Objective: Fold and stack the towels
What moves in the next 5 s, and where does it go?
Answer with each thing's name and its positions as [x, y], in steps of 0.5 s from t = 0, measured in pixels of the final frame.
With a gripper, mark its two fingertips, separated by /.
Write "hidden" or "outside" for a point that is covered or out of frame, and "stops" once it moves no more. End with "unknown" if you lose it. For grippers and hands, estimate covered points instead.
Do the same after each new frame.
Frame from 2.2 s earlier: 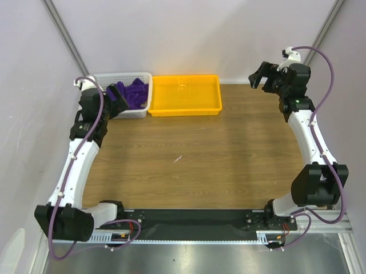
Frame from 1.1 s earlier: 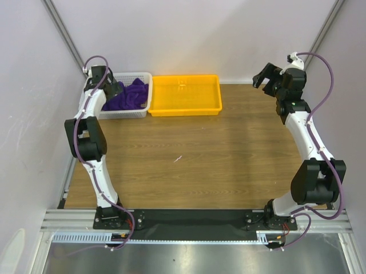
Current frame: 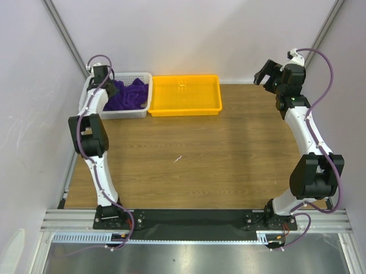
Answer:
purple towel: [122, 96] [110, 83] [111, 81] [135, 103] [166, 127] [181, 148] [170, 162] stops
robot's left gripper: [112, 93]/[112, 93] [94, 55]/[94, 55] [86, 33]/[86, 33] [143, 83]/[143, 83] [190, 96]/[190, 96] [160, 131]/[160, 131] [128, 162]/[142, 150] [122, 161]/[135, 148] [127, 153]/[142, 143] stops
robot's right gripper: [256, 75]/[274, 82] [254, 74]/[271, 82] [247, 80]/[262, 87] [251, 97]/[267, 105] [261, 111]/[278, 121] [251, 125]/[266, 135] [225, 134]/[240, 140] [207, 138]/[221, 141] [205, 144]/[215, 147] [206, 144]/[210, 145] [209, 134]/[209, 134]

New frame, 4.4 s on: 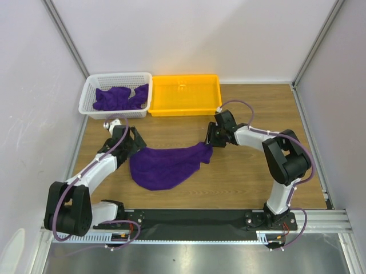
purple towel: [168, 165] [170, 163] [171, 162] [172, 154] [169, 119] [186, 146] [189, 168] [198, 164] [206, 162] stops
robot's left gripper: [128, 152]/[142, 143] [128, 152]/[142, 143] [135, 149]/[144, 143] [137, 143]/[137, 143] [118, 115]/[118, 115] [124, 132]/[124, 132] [140, 151]/[140, 151] [147, 140]/[147, 140] [133, 142]/[148, 132] [140, 151]/[150, 145] [145, 151]/[145, 151]
robot's right gripper: [205, 144]/[212, 145] [209, 139]/[209, 139] [212, 133]/[212, 133] [215, 131]/[215, 131] [228, 97]/[228, 97] [247, 116]/[247, 116] [243, 150]/[243, 150] [242, 138]/[242, 138] [249, 133]/[249, 133] stops

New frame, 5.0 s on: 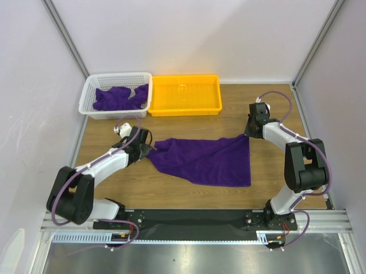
purple towel: [207, 161] [203, 162] [200, 164] [200, 164] [200, 164] [200, 164] [200, 164] [200, 164] [200, 164] [199, 163] [195, 161]
robot's left gripper: [145, 151]/[145, 151] [133, 166]/[133, 166] [123, 178]/[136, 164] [138, 145]/[151, 139] [143, 144]/[152, 140] [146, 143]/[146, 143] [137, 136]/[137, 136] [135, 142]/[148, 136] [142, 148]/[149, 145] [147, 145]/[147, 145] [141, 137]/[141, 137]
robot's right gripper: [250, 134]/[250, 134] [251, 134]/[251, 134] [244, 131]/[253, 132] [243, 135]/[257, 140] [244, 148]/[258, 154] [244, 149]/[257, 155] [242, 150]/[255, 156] [241, 152]/[253, 158] [240, 159]/[252, 165] [240, 166]/[252, 172] [240, 170]/[251, 176]

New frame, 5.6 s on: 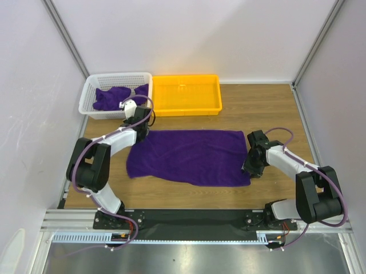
purple towel: [191, 156] [191, 157] [192, 157] [193, 157] [194, 157] [195, 157] [200, 160] [205, 165] [205, 171] stops
robot's left gripper: [137, 129]/[137, 129] [132, 129]/[147, 123] [132, 154]/[147, 147] [138, 170]/[152, 162] [139, 172]/[151, 166] [150, 170]/[151, 169] [170, 188]/[170, 188] [199, 202]/[206, 208] [190, 165]/[208, 174] [183, 128]/[200, 130] [184, 123]/[201, 125]
robot's right gripper: [244, 173]/[250, 177] [247, 175]/[252, 178] [252, 168]/[256, 171] [253, 146]/[256, 148] [239, 144]/[244, 147] [234, 157]/[238, 160] [227, 138]/[231, 140] [220, 127]/[224, 129] [229, 124]/[237, 128] [243, 136]/[251, 140] [243, 136]/[250, 139]

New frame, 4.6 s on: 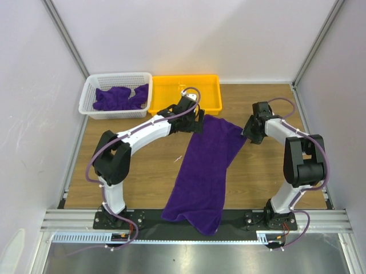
purple towel: [205, 172] [205, 172] [205, 172] [205, 172] [205, 172] [206, 171] [213, 143] [221, 112] [222, 114] [219, 127] [210, 152]
robot's left gripper: [183, 127]/[200, 129] [185, 122]/[202, 125] [192, 120]/[207, 121] [196, 116]/[208, 115] [202, 117]/[211, 116] [208, 117]/[208, 117] [203, 90]/[203, 90] [190, 53]/[190, 53] [171, 51]/[171, 51] [168, 89]/[168, 89] [174, 97]/[174, 97]
robot's right gripper: [244, 137]/[251, 142] [243, 134]/[250, 137] [247, 134]/[247, 134] [247, 133]/[247, 133] [248, 134]/[248, 134] [249, 134]/[249, 134] [255, 95]/[255, 95] [265, 43]/[265, 43] [276, 47]/[276, 47] [292, 79]/[292, 79] [262, 96]/[262, 96]

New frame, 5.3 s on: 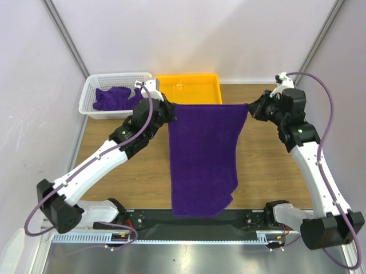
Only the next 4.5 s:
purple towel: [205, 156] [202, 143] [203, 117] [203, 129] [202, 142] [198, 154] [199, 152] [199, 155] [200, 167] [201, 173]
robot's left gripper: [174, 105]/[174, 105] [173, 88]/[173, 88] [163, 71]/[163, 71] [150, 88]/[150, 88] [154, 80]/[154, 80] [163, 102]/[163, 102] [168, 101]/[168, 101] [169, 107]/[169, 107] [167, 130]/[167, 130] [168, 151]/[168, 151]
robot's right gripper: [249, 106]/[249, 106] [240, 86]/[240, 86] [257, 66]/[257, 66] [271, 84]/[271, 84] [265, 80]/[265, 80] [241, 100]/[241, 100] [235, 97]/[235, 97] [235, 101]/[235, 101] [237, 126]/[237, 126] [241, 148]/[241, 148]

